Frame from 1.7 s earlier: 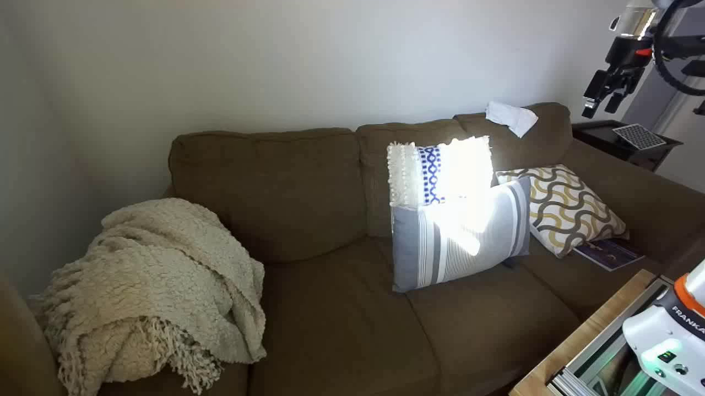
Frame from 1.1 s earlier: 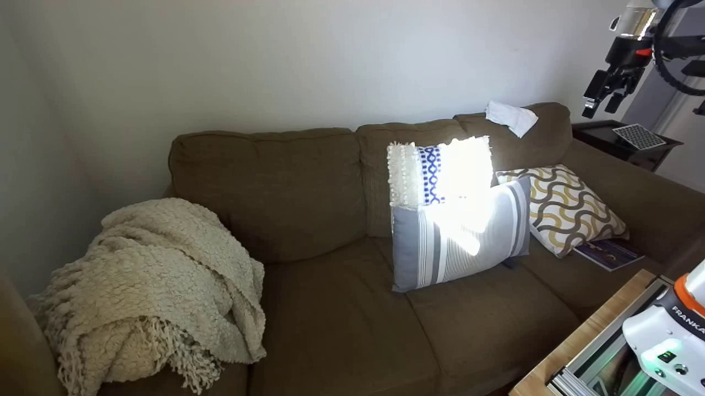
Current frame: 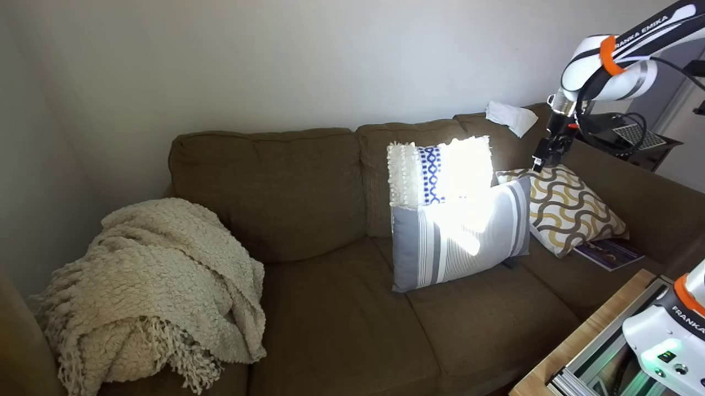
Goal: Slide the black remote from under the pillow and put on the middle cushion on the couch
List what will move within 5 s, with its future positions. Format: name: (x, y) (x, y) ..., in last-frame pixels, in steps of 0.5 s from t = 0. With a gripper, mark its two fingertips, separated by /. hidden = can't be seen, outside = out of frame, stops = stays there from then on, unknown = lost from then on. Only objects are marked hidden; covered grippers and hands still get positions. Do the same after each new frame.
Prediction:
gripper: (553, 166)/(538, 172) (540, 196)/(521, 198) (537, 213)/(517, 212) (534, 216)/(513, 211) (542, 228)/(517, 217) (540, 240)/(516, 225) (532, 246)/(510, 230) (530, 248)/(510, 232) (542, 261)/(526, 244) (542, 265)/(533, 249) (540, 266)/(532, 250)

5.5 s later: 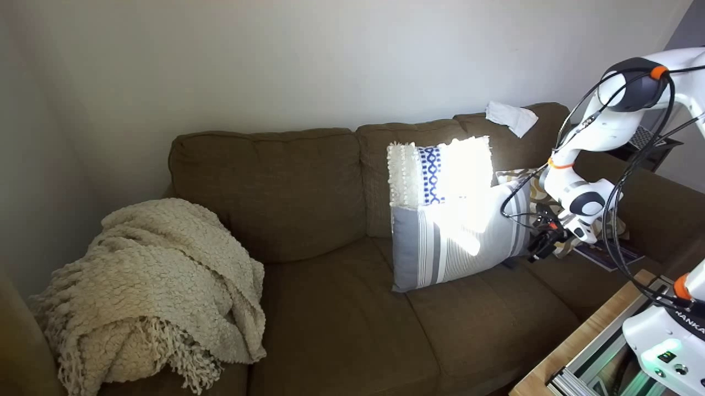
black remote: (502, 257) (502, 257) (502, 257) (502, 257) (502, 257) (503, 259) (509, 263) (516, 268) (520, 271) stops
gripper: (529, 262)/(528, 251) (522, 264)/(525, 257) (514, 265)/(520, 257) (506, 267)/(515, 260) (505, 266)/(512, 261) (506, 266)/(511, 262) (513, 271)/(516, 267) (523, 277)/(523, 272) (529, 279)/(528, 272) (538, 282)/(533, 275) (542, 281)/(536, 273)

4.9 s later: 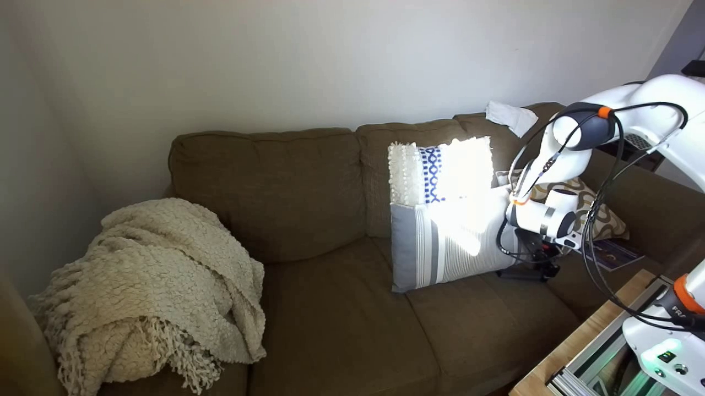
gripper: (542, 282)/(536, 273) (541, 281)/(533, 272) (539, 275)/(530, 267) (538, 278)/(528, 270) (535, 278)/(524, 270) (541, 278)/(521, 265) (558, 275)/(535, 261) (576, 264)/(549, 251) (590, 253)/(559, 244) (597, 237)/(565, 230) (600, 223)/(568, 216)

